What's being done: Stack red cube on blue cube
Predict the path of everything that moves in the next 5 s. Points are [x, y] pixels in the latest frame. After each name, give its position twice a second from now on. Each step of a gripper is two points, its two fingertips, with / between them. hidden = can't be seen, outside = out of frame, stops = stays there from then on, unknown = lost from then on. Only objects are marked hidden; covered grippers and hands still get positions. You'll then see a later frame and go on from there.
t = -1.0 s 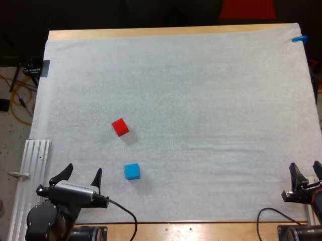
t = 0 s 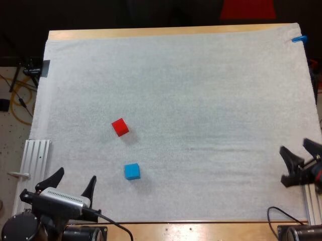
robot's left gripper: [65, 172]/[94, 177] [67, 184]/[96, 191] [66, 184]/[97, 191] [66, 184]/[97, 191] [66, 184]/[97, 191] [66, 184]/[97, 191] [66, 184]/[97, 191] [66, 184]/[97, 191] [63, 184]/[95, 190] stops
robot's right gripper: [282, 152]/[304, 139] [236, 127]/[256, 101] [161, 121]/[172, 92] [117, 118]/[127, 92] [104, 122]/[117, 100] [110, 130]/[123, 111] [114, 130]/[121, 120] [114, 116]/[122, 104] [109, 147]/[116, 133] [117, 158]/[124, 145] [118, 170]/[126, 157]

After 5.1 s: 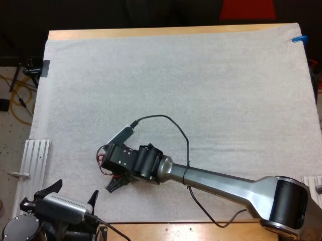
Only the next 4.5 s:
robot's left gripper: [63, 184]/[95, 191] [63, 184]/[95, 191] [63, 184]/[95, 191] [63, 183]/[95, 190] [63, 158]/[95, 164] [64, 136]/[97, 142] [55, 150]/[90, 158] [62, 179]/[94, 186] [73, 170]/[103, 175] [74, 169]/[104, 174]
robot's right gripper: [120, 171]/[127, 158] [123, 172]/[130, 160] [122, 174]/[131, 159] [118, 160]/[128, 142] [196, 64]/[213, 53] [303, 77]/outside outside [314, 169]/outside [295, 168]/[319, 163] [294, 169]/[318, 163]

